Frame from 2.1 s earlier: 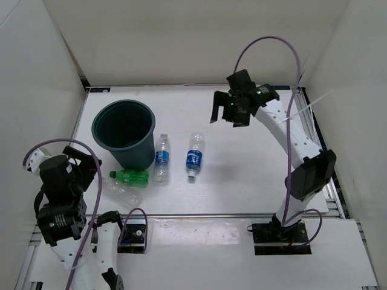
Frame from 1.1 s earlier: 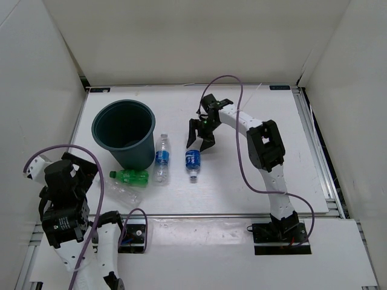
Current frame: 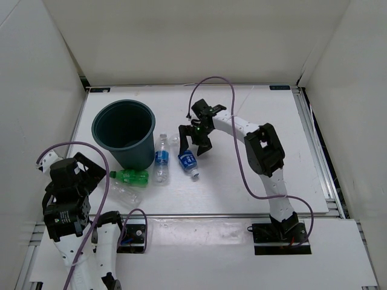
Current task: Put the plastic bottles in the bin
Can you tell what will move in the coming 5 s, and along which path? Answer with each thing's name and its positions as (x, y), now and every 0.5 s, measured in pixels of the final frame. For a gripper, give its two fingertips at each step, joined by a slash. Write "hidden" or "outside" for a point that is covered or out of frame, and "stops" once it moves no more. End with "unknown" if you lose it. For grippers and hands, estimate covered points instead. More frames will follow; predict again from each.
clear bottle with dark blue label: (186, 156) (191, 147) (180, 113) (140, 96) (122, 141) stops
clear bottle with light blue label: (162, 159) (162, 159) (162, 159) (162, 159) (162, 159) (162, 159) (162, 159) (166, 162) (171, 138) (148, 77) (134, 107)
robot's left gripper: (80, 187)/(98, 168) (80, 186)/(97, 167) (87, 189)/(104, 170) (95, 177)/(115, 162) (94, 179)/(112, 162) (99, 190)/(114, 172) (97, 191)/(112, 172) (94, 188)/(111, 170) (98, 193)/(112, 174) (107, 200)/(120, 181) (108, 201)/(123, 183)
robot's right gripper: (181, 154)/(197, 155) (185, 157)/(194, 158) (176, 100)/(185, 103) (128, 94)/(139, 90) (152, 91)/(173, 86) (179, 136)/(196, 139) (166, 151)/(180, 157) (154, 155)/(166, 161) (182, 156)/(191, 161) (133, 74)/(142, 73) (124, 122)/(142, 112)

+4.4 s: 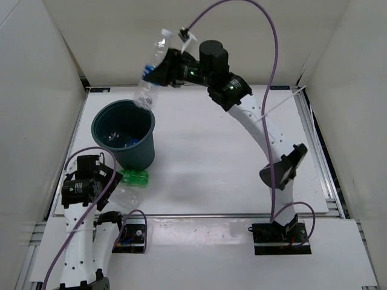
clear bottle with light blue label: (151, 72) (137, 102) (123, 130) stops
clear unlabeled bottle: (119, 192) (119, 192) (119, 192) (108, 174) (96, 155) (104, 137) (125, 124) (133, 123) stops
robot's left gripper: (107, 200)/(120, 181) (106, 200)/(121, 182) (116, 203)/(126, 183) (124, 207)/(128, 192) (108, 169)/(110, 153) (91, 132)/(97, 117) (92, 139)/(106, 119) (115, 192)/(120, 171) (129, 188)/(130, 169) (132, 185)/(131, 172) (134, 187)/(134, 173)
robot's right gripper: (144, 78)/(152, 78) (119, 122)/(136, 112) (155, 96)/(177, 83) (164, 113)/(184, 99) (172, 115)/(192, 102) (175, 112)/(196, 101) (178, 116)/(199, 106) (181, 118)/(202, 108) (192, 121)/(213, 110) (199, 124)/(221, 113) (200, 125)/(221, 114)

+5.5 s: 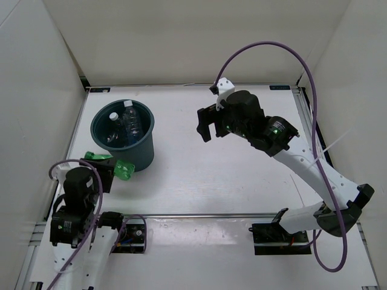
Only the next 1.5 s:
green plastic bottle: (111, 165) (105, 113) (119, 129) (120, 130)
robot's left gripper: (113, 171)/(115, 158) (100, 121)/(110, 108) (89, 125)/(106, 108) unknown
robot's right gripper: (198, 129)/(219, 118) (192, 133)/(212, 122) (200, 118)/(221, 112) unknown

